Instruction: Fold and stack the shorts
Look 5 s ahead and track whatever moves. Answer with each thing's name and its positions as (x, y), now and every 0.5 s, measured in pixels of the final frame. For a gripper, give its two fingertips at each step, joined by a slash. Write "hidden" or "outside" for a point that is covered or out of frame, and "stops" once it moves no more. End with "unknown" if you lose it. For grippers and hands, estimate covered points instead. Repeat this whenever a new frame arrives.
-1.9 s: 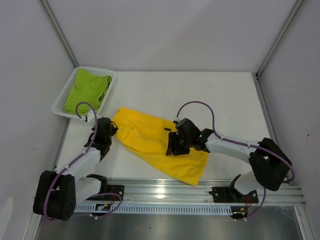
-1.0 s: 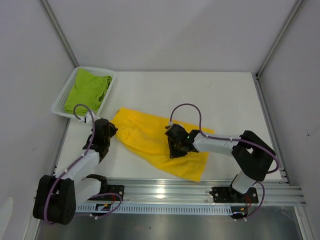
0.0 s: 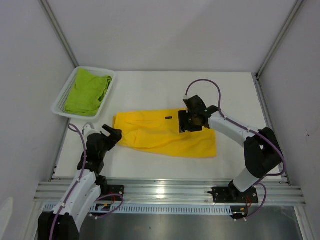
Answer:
yellow shorts: (169, 132) (169, 132) (169, 132) (169, 133) (169, 135) (167, 136) (164, 136) (160, 136) (156, 137) stops
robot's left gripper: (109, 141)/(120, 131) (109, 138)/(119, 128) (111, 137)/(121, 129) (113, 129)/(122, 121) (119, 127)/(121, 125) (118, 123)/(119, 122) (114, 126)/(115, 125) (114, 122)/(114, 121) (125, 117)/(125, 117) (132, 114)/(132, 114) (128, 111)/(129, 111)
robot's right gripper: (180, 132)/(190, 131) (160, 130)/(168, 130) (158, 128)/(166, 129) (160, 136)/(168, 136) (160, 138)/(168, 138) (165, 134)/(173, 134) (162, 140)/(162, 140) (159, 157)/(159, 157) (144, 157)/(144, 157) (139, 154)/(139, 154) (145, 139)/(149, 142)

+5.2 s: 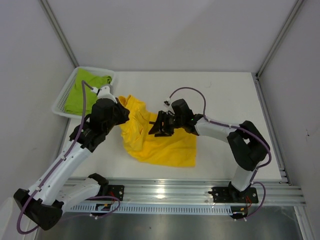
yellow shorts: (157, 136) (158, 136) (168, 139) (173, 141) (172, 142) (170, 141) (169, 141) (169, 141) (167, 141) (176, 129) (218, 119)
robot's left gripper: (128, 111)/(128, 111) (131, 111)/(132, 111) (153, 115)/(154, 115) (183, 124)/(184, 124) (190, 131)/(199, 133) (180, 129)/(198, 133) (149, 126)/(167, 126) (145, 136)/(162, 137) (144, 144)/(160, 145) (149, 133)/(166, 134) (143, 131)/(160, 132)
robot's right gripper: (149, 133)/(155, 135) (188, 136)/(195, 139) (192, 144)/(199, 146) (191, 143)/(197, 145) (190, 141)/(196, 143) (197, 139)/(204, 143) (197, 131)/(211, 137) (186, 138)/(197, 144) (179, 141)/(185, 144) (188, 135)/(189, 136) (227, 127)/(227, 129)

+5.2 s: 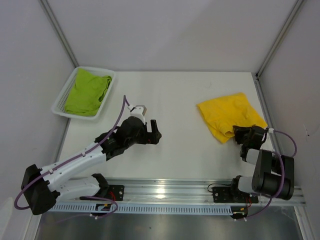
yellow shorts: (231, 116) (242, 98) (242, 82) stops
green shorts: (87, 93) (87, 93) (87, 93) (87, 93) (87, 93) (87, 93) (88, 93) (89, 93) (92, 68) (105, 71) (130, 104)
robot's left gripper: (144, 133)/(160, 135) (143, 132)/(159, 134) (142, 132)/(158, 133) (137, 132)/(154, 133) (114, 107)/(131, 101) (92, 105)/(105, 95) (96, 105)/(102, 98) (94, 101)/(94, 101) (82, 55)/(82, 55) (59, 16)/(59, 16) (99, 32)/(99, 32)
robot's right gripper: (235, 126)/(235, 128) (245, 108)/(245, 110) (244, 80)/(242, 91) (259, 82)/(258, 97) (242, 99)/(245, 115) (218, 96)/(226, 109) (215, 99)/(224, 110) (212, 101)/(221, 112) (206, 103)/(216, 113) (198, 101)/(207, 109) (187, 103)/(196, 101)

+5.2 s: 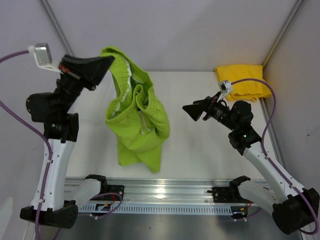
green shorts: (137, 114) (155, 112) (154, 118) (154, 116) (156, 114) (157, 113) (166, 109) (168, 116) (167, 128) stops
robot's left gripper: (114, 54)/(114, 54) (150, 99)/(153, 99) (142, 95)/(155, 93) (107, 100)/(122, 93) (82, 112)/(98, 102) (75, 116)/(93, 106) (76, 117)/(94, 107) (93, 118)/(110, 111) (130, 121)/(143, 123) (154, 128)/(167, 135) (157, 131)/(169, 137)
robot's right gripper: (184, 106)/(194, 102) (176, 127)/(185, 121) (159, 146)/(168, 137) (134, 156)/(143, 147) (126, 146)/(135, 141) (127, 142)/(134, 137) (137, 134)/(137, 134) (155, 116)/(155, 116) (184, 131)/(184, 131) (194, 148)/(201, 148) (180, 155)/(191, 152)

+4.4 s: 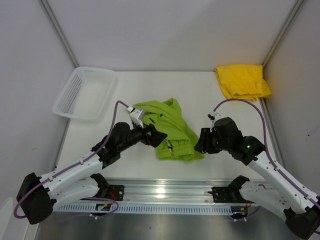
green shorts: (168, 129) (167, 129) (167, 128) (165, 128) (170, 136) (174, 143) (174, 145) (165, 139) (164, 141) (171, 140) (175, 136)
robot's left gripper: (154, 128)/(167, 134) (157, 131)/(170, 137) (148, 127)/(161, 129) (134, 123)/(149, 123) (129, 127)/(143, 123) (140, 124)/(150, 120) (149, 119)/(150, 118) (132, 58)/(132, 58) (131, 80)/(131, 80) (123, 110)/(135, 106) (134, 148)/(144, 143)
robot's right gripper: (195, 148)/(201, 148) (182, 154)/(192, 151) (176, 160)/(187, 156) (184, 151)/(184, 151) (194, 164)/(194, 164) (201, 171)/(201, 171) (202, 173)/(202, 173) (199, 173)/(199, 173) (194, 177)/(194, 177) (214, 143)/(214, 143) (220, 146)/(220, 146)

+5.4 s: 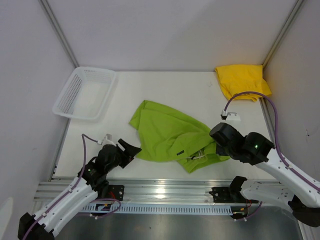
green shorts: (175, 136) (175, 136) (176, 136) (178, 134) (173, 128) (143, 114) (120, 127) (136, 135) (155, 131) (160, 124) (162, 124)
robot's left gripper: (133, 157)/(140, 149) (136, 161)/(142, 151) (141, 156)/(144, 151) (147, 147)/(147, 147) (122, 107)/(122, 107) (97, 68)/(97, 68) (39, 59)/(39, 59) (116, 65)/(116, 65) (136, 84)/(136, 84) (147, 64)/(155, 56) (135, 56)/(147, 48)
robot's right gripper: (220, 146)/(220, 146) (219, 146)/(219, 146) (219, 146)/(219, 146) (218, 147)/(218, 147) (203, 146)/(203, 146) (168, 124)/(168, 124) (156, 151)/(156, 151) (194, 117)/(194, 117) (207, 125)/(207, 125) (216, 107)/(230, 116) (209, 106)/(223, 113)

